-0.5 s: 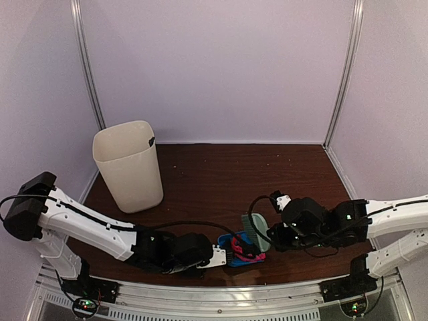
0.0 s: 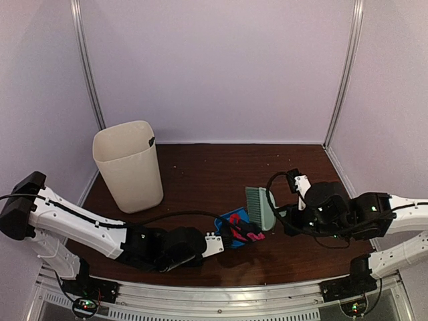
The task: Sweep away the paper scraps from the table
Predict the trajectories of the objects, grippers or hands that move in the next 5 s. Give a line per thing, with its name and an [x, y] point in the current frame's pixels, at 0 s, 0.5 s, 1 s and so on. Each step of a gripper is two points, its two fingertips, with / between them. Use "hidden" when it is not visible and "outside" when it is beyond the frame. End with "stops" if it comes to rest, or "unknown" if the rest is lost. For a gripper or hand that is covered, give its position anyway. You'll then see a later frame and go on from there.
blue dustpan: [233, 230] [231, 215] [228, 201] [220, 182] [199, 159] [168, 138] [142, 131] [136, 123] [131, 115] [129, 112] [130, 102]
green hand brush: [265, 209] [273, 180] [282, 151] [301, 150] [298, 168] [288, 174] [284, 177] [283, 177] stops
pink paper scrap: [249, 236] [246, 219] [243, 201] [234, 180] [214, 152] [176, 126] [148, 117] [136, 108] [130, 98] hidden hidden
red paper scrap: [234, 221] [229, 207] [223, 192] [212, 173] [190, 151] [157, 132] [137, 125] [127, 124] [126, 116] hidden hidden
black paper scrap: [249, 227] [245, 210] [242, 192] [233, 170] [211, 145] [173, 121] [146, 113] [137, 106] [132, 99] hidden hidden
robot's left gripper: [205, 238]/[206, 241] [202, 222]/[203, 225] [198, 215]/[200, 218] [189, 203]/[191, 205] [173, 183]/[175, 185] [142, 163]/[145, 164] [125, 155]/[127, 156] [127, 147]/[129, 147] [126, 140]/[128, 139] [126, 136]/[128, 134] [130, 130]/[131, 128]
robot's right gripper: [275, 212]/[276, 212] [279, 185]/[280, 185] [291, 160]/[292, 160] [316, 154]/[317, 154] [304, 177]/[304, 178] [295, 180]/[296, 181] [292, 183]/[292, 183] stops

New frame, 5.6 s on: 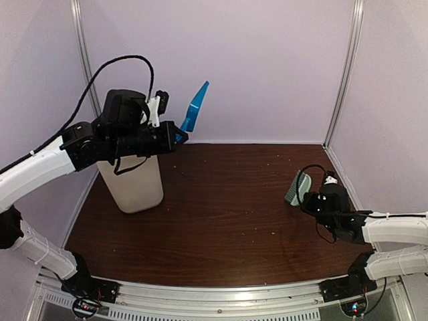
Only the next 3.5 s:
blue dustpan: [192, 112] [221, 172] [214, 201] [211, 211] [216, 218] stops
green hand brush: [300, 191] [308, 201] [306, 209] stops
robot's left gripper: [185, 138]/[187, 138] [207, 193]/[209, 193] [199, 223]/[201, 224] [196, 231]/[199, 232] [186, 225]/[204, 231] [174, 181]/[203, 191] [136, 159]/[168, 167] [126, 157]/[158, 164]
robot's right gripper: [306, 195]/[307, 195] [314, 205]/[315, 206] [314, 205]/[321, 210] [315, 192]/[329, 201] [318, 175]/[337, 187] [326, 150]/[347, 161] [319, 148]/[341, 154] [318, 149]/[341, 154]

